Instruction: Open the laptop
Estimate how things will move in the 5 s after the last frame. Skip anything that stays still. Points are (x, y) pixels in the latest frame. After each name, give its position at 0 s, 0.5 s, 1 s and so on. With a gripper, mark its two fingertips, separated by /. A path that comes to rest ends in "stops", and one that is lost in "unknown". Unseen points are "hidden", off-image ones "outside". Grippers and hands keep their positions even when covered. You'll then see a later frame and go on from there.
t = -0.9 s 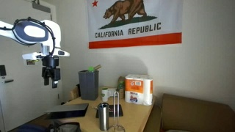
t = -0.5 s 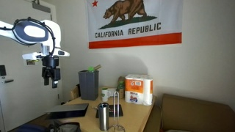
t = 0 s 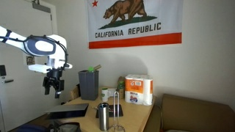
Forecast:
dark gray laptop: (68, 111) (68, 111) (68, 111) (68, 111) (68, 111) (68, 111) (68, 111) (68, 110) (69, 109) (69, 106) (70, 104)
gripper: (57, 98)/(48, 95) (67, 115)/(57, 113) (72, 119)/(62, 118) (75, 119)/(66, 118) (75, 121)/(65, 119) (78, 119)/(69, 119) (79, 118)/(70, 119) (80, 111)/(71, 112) (81, 109)/(72, 110) (82, 99)/(74, 101) (83, 93)/(75, 95)

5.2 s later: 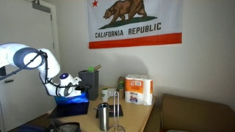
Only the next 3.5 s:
gripper: (83, 92)/(75, 93) (84, 90)/(76, 92) (85, 88)/(77, 90) (86, 86)/(79, 87) (87, 88)/(80, 90) (88, 90)/(80, 91) (83, 95)/(74, 94) (77, 100)/(68, 98)

